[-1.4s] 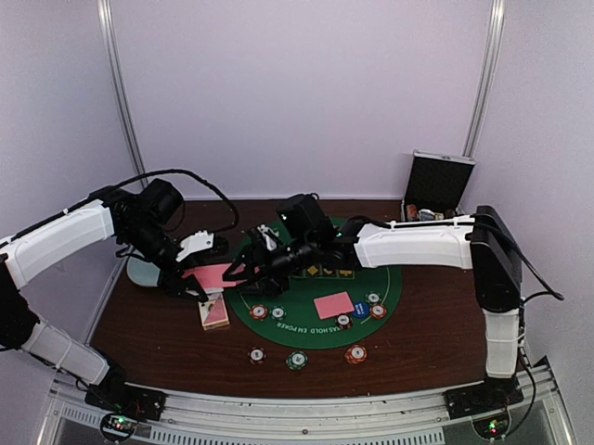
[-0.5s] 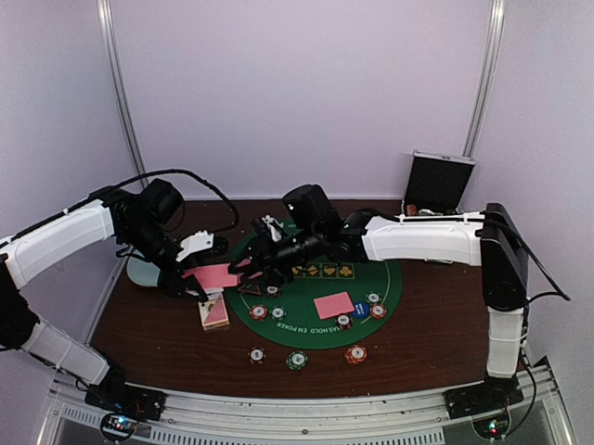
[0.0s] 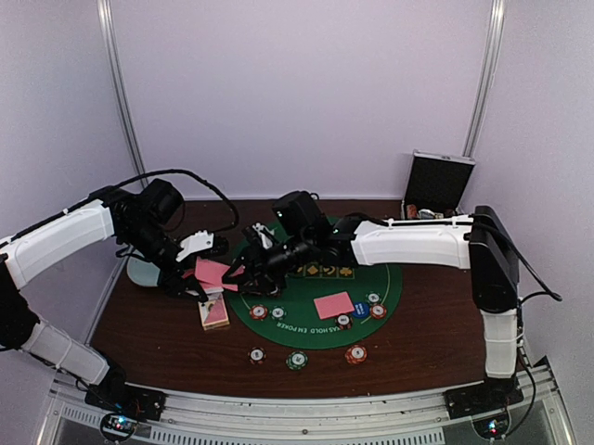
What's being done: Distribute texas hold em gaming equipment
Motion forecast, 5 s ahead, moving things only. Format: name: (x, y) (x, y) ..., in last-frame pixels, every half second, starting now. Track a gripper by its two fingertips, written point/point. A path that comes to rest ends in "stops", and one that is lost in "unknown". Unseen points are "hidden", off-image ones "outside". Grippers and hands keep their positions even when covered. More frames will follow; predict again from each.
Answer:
red-backed playing card: (217, 274) (219, 274) (220, 274) (225, 271) (233, 267) (254, 273) (309, 298) (343, 315) stops
robot's right gripper: (224, 281)/(233, 288) (230, 280)/(236, 284) (233, 274)/(237, 277) (235, 272)/(237, 273) (247, 269)/(248, 270) (264, 270)/(264, 270) (319, 289)/(319, 289) (356, 311)/(356, 311) (354, 309)/(355, 310) (358, 305)/(370, 311) (301, 266)/(324, 278)

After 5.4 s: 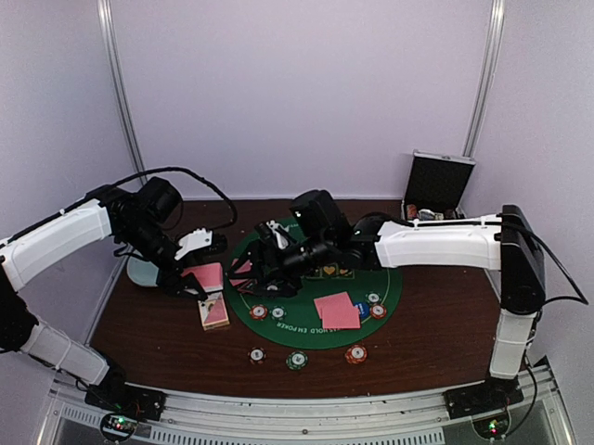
red-backed playing card: (203, 275) (202, 274) (201, 274) (203, 273) (203, 273) (203, 273) (209, 273) (211, 273) (212, 272) (212, 272) (225, 265)
robot's right gripper: (229, 276)/(253, 292) (206, 277)/(229, 295) (199, 279)/(216, 295) (209, 281)/(226, 297) (210, 272)/(225, 291) (203, 272)/(217, 290) (210, 272)/(223, 288) (220, 268)/(230, 281) (226, 268)/(231, 274) (228, 270)/(229, 272) (228, 264)/(228, 264)

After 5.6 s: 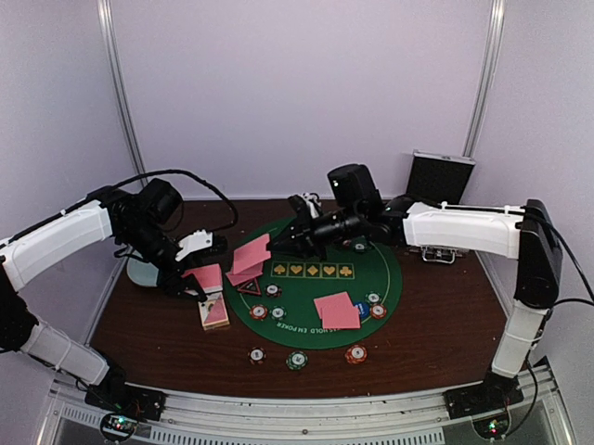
red-backed playing card: (251, 253) (293, 221) hidden hidden hidden hidden hidden (291, 266) stops
robot's right gripper: (268, 249)/(268, 249) (312, 218)/(312, 218) (319, 233)/(319, 233) (294, 235)/(294, 235) (289, 248)/(289, 248) (293, 271)/(293, 266) (291, 261)/(300, 226) (298, 206)/(331, 184) (276, 236)/(305, 247) (231, 258)/(256, 278) (212, 268)/(234, 289)

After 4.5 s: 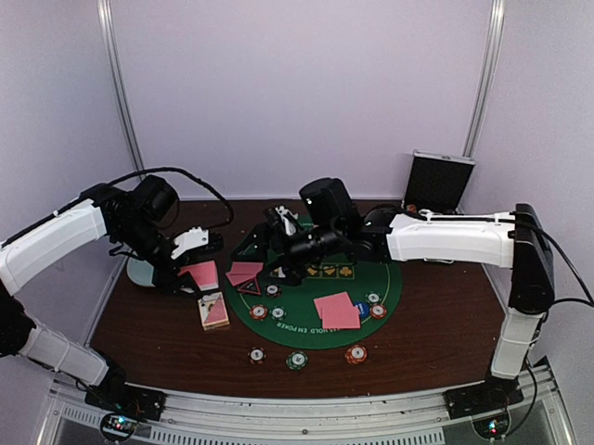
red-backed playing card: (199, 273) (199, 272) (199, 271) (199, 271) (199, 271) (205, 271) (208, 270) (210, 269) (252, 255) (302, 239) hidden
robot's right gripper: (233, 258)/(257, 277) (213, 268)/(235, 289) (205, 270)/(224, 291) (196, 267)/(212, 289) (196, 273)/(211, 293) (209, 271)/(222, 288) (214, 268)/(224, 282) (221, 266)/(225, 272) (242, 260)/(242, 260) (319, 229)/(319, 229) (332, 229)/(332, 229)

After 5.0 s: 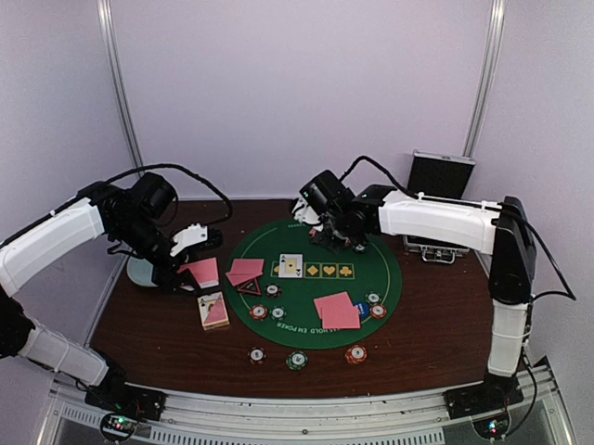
robot's right gripper: (330, 229)/(330, 229) (309, 250)/(309, 250) (311, 262)/(311, 262) (311, 274)/(311, 270) (306, 265)/(311, 242) (305, 197)/(340, 182) (277, 241)/(308, 250) (228, 269)/(257, 285) (213, 277)/(240, 297) (199, 270)/(222, 293) (192, 274)/(213, 297)

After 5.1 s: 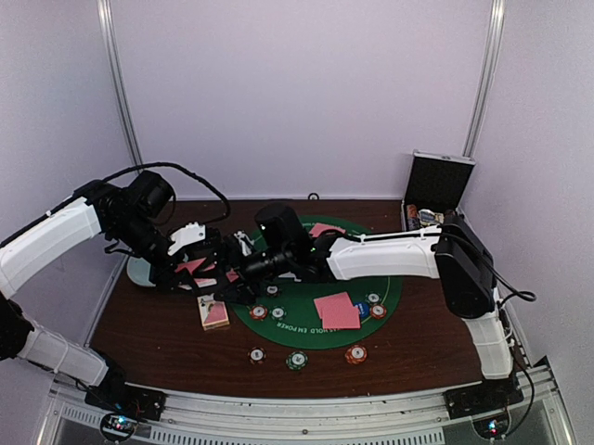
red-backed playing card: (196, 270) (201, 269) (206, 268) (207, 266) (258, 232) hidden hidden hidden hidden hidden (323, 268)
robot's right gripper: (195, 275)/(215, 297) (211, 272)/(226, 289) (215, 271)/(224, 281) (220, 271)/(220, 271) (271, 234)/(271, 234) (335, 230)/(335, 230) (336, 233)/(336, 233) (326, 251)/(326, 251) (331, 270)/(330, 269) (327, 271)/(328, 248) (308, 208)/(336, 179)

